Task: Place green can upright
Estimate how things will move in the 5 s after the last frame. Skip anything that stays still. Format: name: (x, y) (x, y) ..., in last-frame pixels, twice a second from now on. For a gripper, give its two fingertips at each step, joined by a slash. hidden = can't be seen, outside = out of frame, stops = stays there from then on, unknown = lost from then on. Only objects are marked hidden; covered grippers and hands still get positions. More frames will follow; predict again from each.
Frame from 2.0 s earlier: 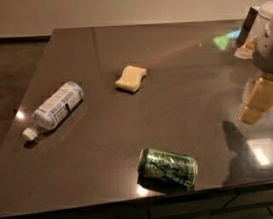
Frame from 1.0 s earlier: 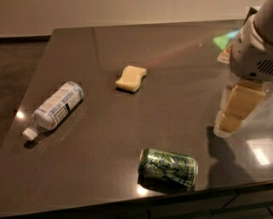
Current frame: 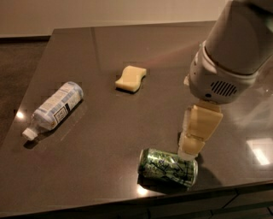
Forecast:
robot gripper: (186, 157)/(186, 82) (173, 173)/(175, 97) (160, 187)/(163, 110) (156, 187)/(158, 110) (151, 188)/(152, 112) (146, 192)/(148, 116) (141, 197)/(143, 121) (143, 200)/(145, 126) (144, 199)/(146, 129) (148, 180)/(151, 148) (148, 176)/(152, 146)

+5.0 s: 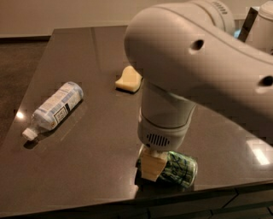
green soda can: (167, 166) (166, 141) (166, 118) (166, 104) (165, 100) (163, 96) (159, 94) (153, 100) (150, 104) (148, 108) (147, 111)
robot gripper: (148, 176)/(152, 146) (148, 151)/(152, 122) (148, 126)/(152, 99) (148, 109)/(152, 85) (147, 104)/(152, 80) (146, 100)/(152, 77) (144, 98)/(151, 74) (141, 104)/(149, 80) (139, 108)/(148, 84) (139, 111)/(148, 88) (139, 114)/(148, 92)

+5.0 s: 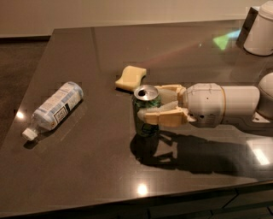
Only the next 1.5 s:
green soda can: (147, 111) (146, 114) (145, 117) (144, 118)
robot gripper: (139, 114)/(148, 92) (138, 117)/(147, 94) (138, 121)/(146, 97) (137, 123)/(145, 99)

